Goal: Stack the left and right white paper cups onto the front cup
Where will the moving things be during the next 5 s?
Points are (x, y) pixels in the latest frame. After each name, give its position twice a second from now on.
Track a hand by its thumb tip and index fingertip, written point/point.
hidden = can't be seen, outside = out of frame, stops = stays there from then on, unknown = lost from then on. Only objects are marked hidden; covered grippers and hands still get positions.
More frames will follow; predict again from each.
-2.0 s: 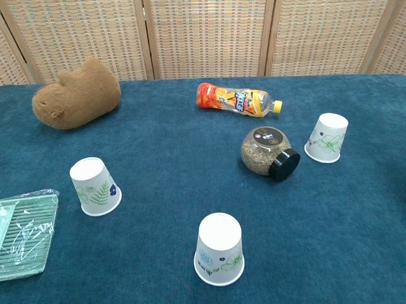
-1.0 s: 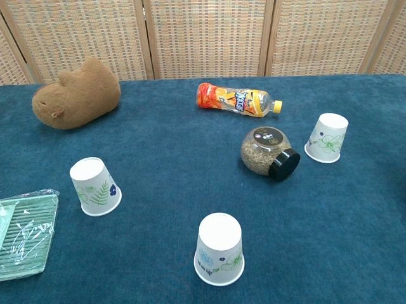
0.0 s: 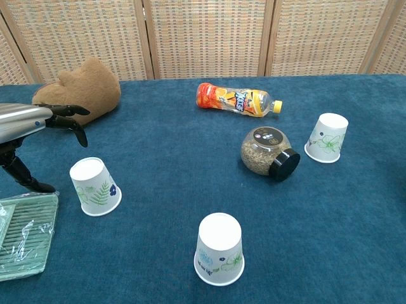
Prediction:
white paper cup with fern print: (96, 187) (96, 187) (95, 186) (108, 169) (152, 166) (198, 192) (210, 209) (216, 216) (216, 217) (216, 217) (217, 220)
left robot hand: (54, 189)/(86, 146) (73, 190)/(100, 154) (79, 187)/(100, 159) (91, 169)/(111, 139) (130, 165)/(152, 131) (173, 192)/(200, 152) (187, 210)/(215, 168) (172, 206)/(209, 149) (154, 213)/(195, 156) (160, 192)/(205, 167) (171, 207)/(213, 192)

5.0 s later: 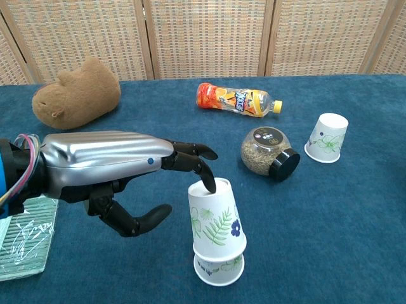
white paper cup with fern print: (217, 220) (219, 241) (219, 246) stops
white paper cup with flower print: (327, 138) (327, 138) (327, 138) (327, 138) (327, 138) (327, 138) (327, 138) (326, 136) (325, 131) (326, 106) (318, 130)
left robot hand: (171, 207)/(213, 192) (169, 200)/(211, 189) (130, 182)/(170, 149) (53, 157)/(87, 89) outside outside outside outside outside outside outside
right robot hand: outside outside outside outside (393, 107)/(373, 49) (358, 132)/(331, 86) (349, 142)/(328, 108) (342, 141)/(325, 111) (336, 136)/(323, 107) (340, 113)/(327, 80) (339, 142)/(318, 99)

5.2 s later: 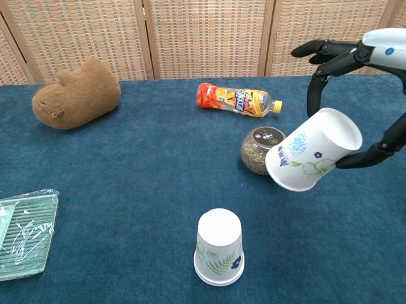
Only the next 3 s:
white paper cup with flower print: (313, 150) (281, 183) (260, 201) (247, 208) (232, 221) (219, 240) (219, 244)
right robot hand: (337, 165)/(312, 118) (306, 199)/(280, 149) (285, 218)/(258, 167) (269, 226)/(244, 176) (261, 228)/(230, 170) (280, 217)/(238, 145) (315, 201)/(271, 123)

